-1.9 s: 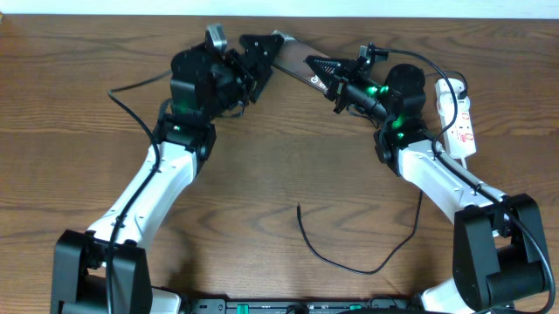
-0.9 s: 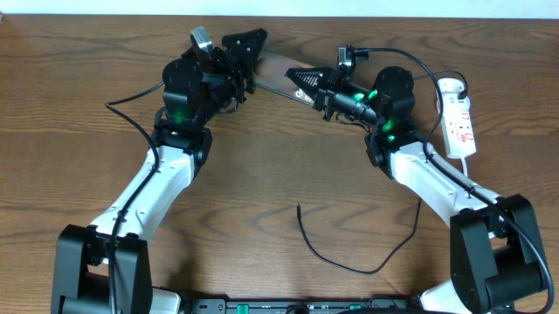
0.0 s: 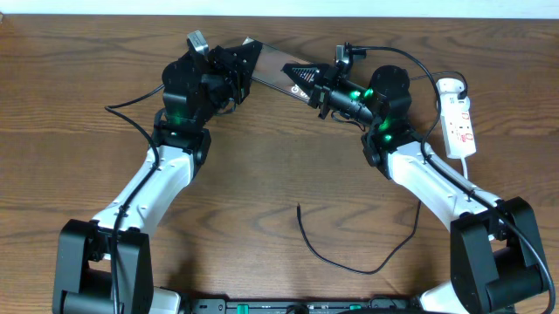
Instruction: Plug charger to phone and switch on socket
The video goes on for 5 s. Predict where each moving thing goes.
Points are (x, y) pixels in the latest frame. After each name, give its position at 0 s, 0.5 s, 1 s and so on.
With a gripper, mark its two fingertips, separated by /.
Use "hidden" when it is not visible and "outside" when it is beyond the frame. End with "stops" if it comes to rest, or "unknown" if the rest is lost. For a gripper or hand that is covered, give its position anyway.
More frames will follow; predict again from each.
Galaxy phone: (280, 72) (278, 71) (237, 73) (194, 90) (195, 118) stops
black charging cable: (420, 199) (420, 199) (420, 199) (420, 199) (420, 199) (420, 199) (420, 199) (420, 199) (420, 199) (419, 199) (397, 198)
robot's left gripper: (259, 46)/(259, 44) (258, 45)/(258, 44) (214, 43)/(214, 42) (180, 71)/(179, 71) (189, 82)/(189, 82) stops
robot's right gripper: (285, 72)/(285, 72) (277, 66)/(279, 93) (286, 63)/(288, 89) (289, 100)/(304, 124) (297, 158)/(335, 166) (288, 196)/(328, 193) (289, 218)/(324, 218) (290, 220)/(317, 222) (298, 219)/(306, 220) (298, 215)/(302, 215) (284, 227)/(284, 227)

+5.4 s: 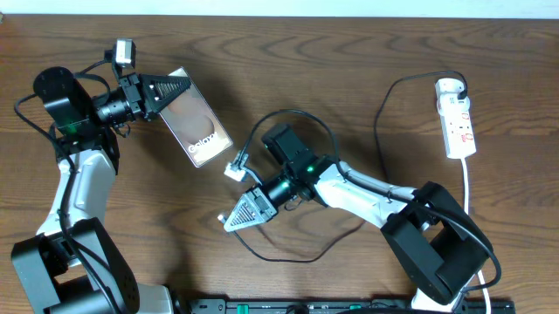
Galaxy phone: (194, 117) (195, 117) (203, 119) (210, 120) (213, 118) stops
robot's left gripper: (188, 82)/(187, 82) (188, 82)/(187, 82) (205, 85)/(204, 85) (205, 85)/(205, 85) (211, 83)/(211, 83) stops
robot's right gripper: (227, 227)/(227, 227) (239, 211)/(239, 211) (238, 190)/(238, 190) (244, 174)/(244, 174) stops

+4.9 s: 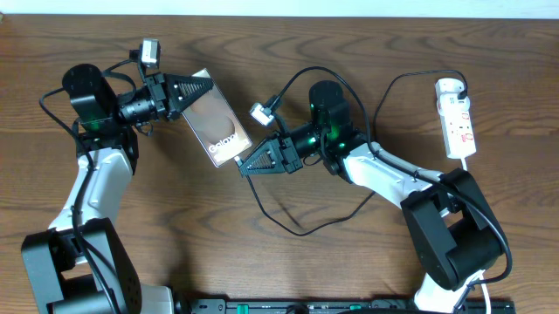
Galaxy phone: (215, 118) (216, 118) (217, 118) (219, 119) (221, 120) (217, 120) (196, 121) (180, 123) (181, 126) (181, 128) (188, 158)
black charging cable: (376, 191) (376, 191) (376, 191) (376, 192) (376, 192) (374, 191) (367, 186) (361, 182) (359, 184) (358, 185) (367, 197)
robot's left gripper: (210, 83)/(210, 83) (211, 83)/(211, 83) (212, 83)/(212, 83) (214, 83)/(214, 83) (219, 85)/(219, 85) (221, 87)/(221, 86) (217, 88)/(217, 88) (170, 90)/(170, 90) (172, 93)/(172, 93) (172, 93)/(172, 93) (181, 138)/(181, 137)
robot's right gripper: (242, 170)/(242, 170) (242, 170)/(242, 170) (243, 170)/(243, 170) (243, 171)/(243, 171) (244, 171)/(244, 171) (244, 169)/(243, 168) (246, 169)/(241, 160) (268, 142)/(266, 137) (292, 112)/(299, 122) (317, 109)/(342, 127) (359, 111)/(400, 123)

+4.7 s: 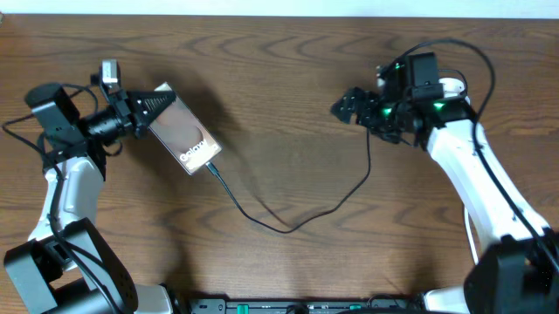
Galaxy phone: (182, 128) (190, 170) (190, 188) (194, 203) (201, 214) (208, 221) (221, 215) stops
black charging cable: (358, 186) (370, 200) (371, 203) (375, 206) (380, 209) (384, 211) (390, 212) stops
robot's left gripper: (173, 97)/(173, 96) (178, 150)/(178, 149) (179, 177)/(180, 176) (186, 192)/(187, 191) (191, 201)/(191, 200) (192, 205)/(196, 197) (193, 217)/(201, 199) (170, 194)/(183, 174) (147, 166)/(171, 146) stops
robot's right gripper: (335, 109)/(368, 124) (362, 113)/(403, 125) (363, 113)/(405, 124) (363, 114)/(405, 125) (364, 114)/(405, 125) (364, 114)/(405, 125) (364, 114)/(405, 126) (364, 114)/(405, 125) (430, 83)/(470, 103) (474, 85)/(511, 100) (446, 105)/(475, 119)

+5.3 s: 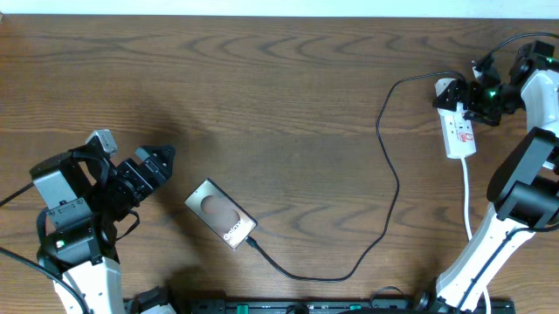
robot's right gripper: (435, 103)/(464, 115) (436, 102)/(465, 112) (432, 104)/(463, 112) (434, 104)/(461, 111) (434, 104)/(463, 112) (432, 106)/(461, 116) (432, 105)/(463, 116) (438, 95)/(470, 104) (432, 103)/(464, 113) (431, 105)/(462, 114) (430, 106)/(460, 116)

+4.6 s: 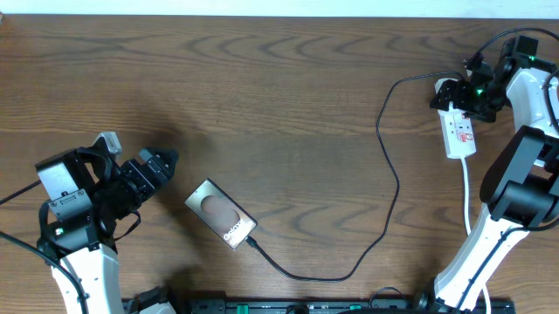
robot's left gripper: (151, 175)/(175, 153) (152, 175)/(176, 153) (152, 175)/(176, 153) (152, 175)/(176, 153) (168, 175)/(197, 158) (153, 162)/(198, 154) (139, 169)/(184, 164) (142, 181)/(186, 177) stops
robot's right gripper: (431, 105)/(462, 114) (430, 106)/(460, 116) (456, 91)/(492, 111) (496, 60)/(537, 88) (496, 60)/(537, 89) (496, 60)/(537, 89) (496, 61)/(537, 89) (496, 61)/(537, 89) (496, 61)/(537, 89) (496, 61)/(537, 89) (495, 35)/(539, 60)

